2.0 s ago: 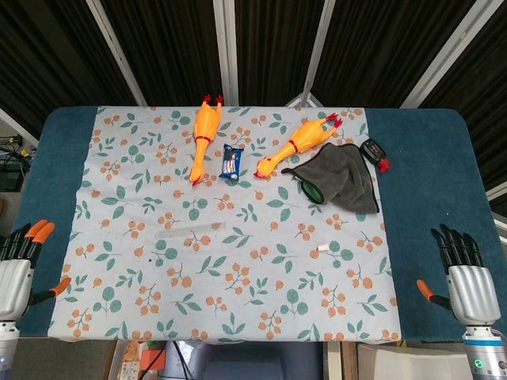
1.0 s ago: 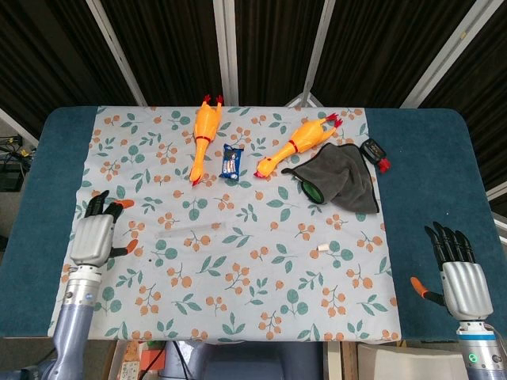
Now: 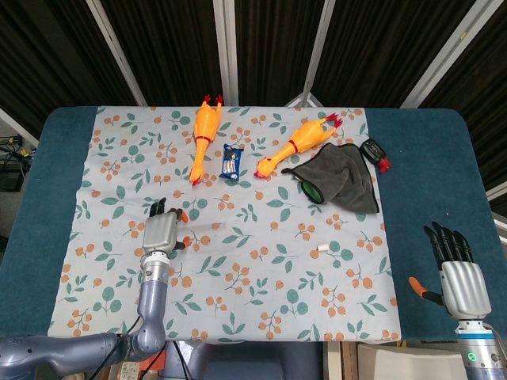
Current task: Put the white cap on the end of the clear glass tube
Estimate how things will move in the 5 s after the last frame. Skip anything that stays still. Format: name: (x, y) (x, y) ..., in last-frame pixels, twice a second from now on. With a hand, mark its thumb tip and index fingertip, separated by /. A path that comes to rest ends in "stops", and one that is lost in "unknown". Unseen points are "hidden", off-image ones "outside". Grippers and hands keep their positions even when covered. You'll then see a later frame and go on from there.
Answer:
clear glass tube: (191, 230) (191, 230) (192, 230) (196, 226) (204, 216) (204, 207) (197, 198) (191, 200) (189, 201) stops
left robot hand: (189, 238)/(187, 220) (191, 236)/(189, 222) (192, 234)/(191, 225) (195, 231)/(194, 222) (200, 222)/(200, 211) (200, 212)/(200, 203) (193, 203)/(194, 193) (191, 205)/(191, 195) (188, 206)/(189, 196) (185, 203)/(185, 192) (185, 203)/(185, 192)
right robot hand: (410, 278)/(424, 226) (410, 277)/(425, 226) (409, 277)/(424, 226) (408, 278)/(423, 226) (404, 277)/(417, 226) (377, 267)/(383, 216) (353, 256)/(349, 229) (342, 258)/(338, 235) (335, 257)/(332, 238) (328, 254)/(326, 240) (326, 253)/(325, 241)

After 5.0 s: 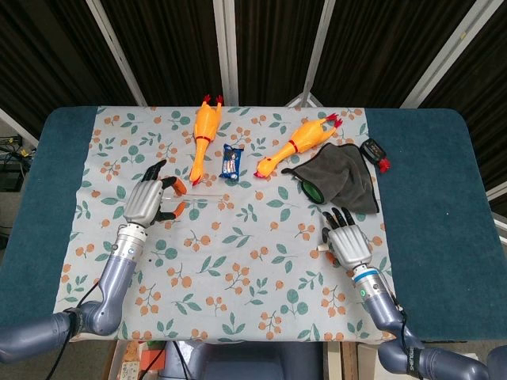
clear glass tube: (187, 198) (187, 197) (195, 197) (207, 196) (220, 192) (227, 194) (232, 199) (237, 201) (240, 203) stops
small white cap: (322, 248) (323, 246) (328, 233) (332, 210) (318, 194) (295, 192) (288, 190) (285, 191) (285, 194) (284, 196) (282, 197)
left robot hand: (185, 203)/(185, 192) (183, 202)/(184, 192) (190, 203)/(191, 192) (206, 202)/(207, 191) (221, 199)/(221, 189) (227, 199)/(227, 190) (232, 204)/(232, 195) (237, 207)/(236, 197) (239, 209)/(239, 198) (240, 210)/(240, 201) (242, 211)/(242, 202)
right robot hand: (326, 253)/(325, 241) (326, 250)/(325, 240) (330, 237)/(330, 227) (333, 215)/(335, 204) (321, 199)/(320, 188) (298, 196)/(294, 184) (291, 194)/(286, 182) (289, 196)/(285, 183) (288, 199)/(284, 186) (286, 201)/(282, 188) (285, 202)/(281, 189)

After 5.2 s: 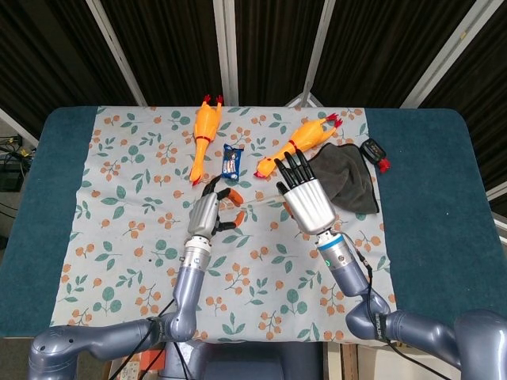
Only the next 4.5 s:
clear glass tube: (245, 204) (246, 208) (246, 209) (246, 209) (246, 209) (236, 213) (219, 225) (211, 232) stops
small white cap: (281, 198) (280, 200) (279, 202) (279, 203) (281, 204) (273, 211) (254, 225) (246, 234) stops
left robot hand: (242, 211)/(242, 202) (245, 214)/(244, 204) (247, 215)/(246, 205) (248, 215)/(247, 205) (247, 215)/(246, 205) (235, 219)/(234, 209) (216, 230)/(217, 220) (201, 234)/(202, 220) (178, 231)/(177, 206) (113, 262)/(102, 210)
right robot hand: (284, 203)/(280, 190) (284, 204)/(279, 191) (284, 205)/(279, 193) (284, 206)/(277, 190) (289, 207)/(276, 180) (299, 207)/(286, 176) (310, 207)/(296, 175) (318, 212)/(307, 179) (337, 220)/(330, 183) (403, 272)/(416, 219)

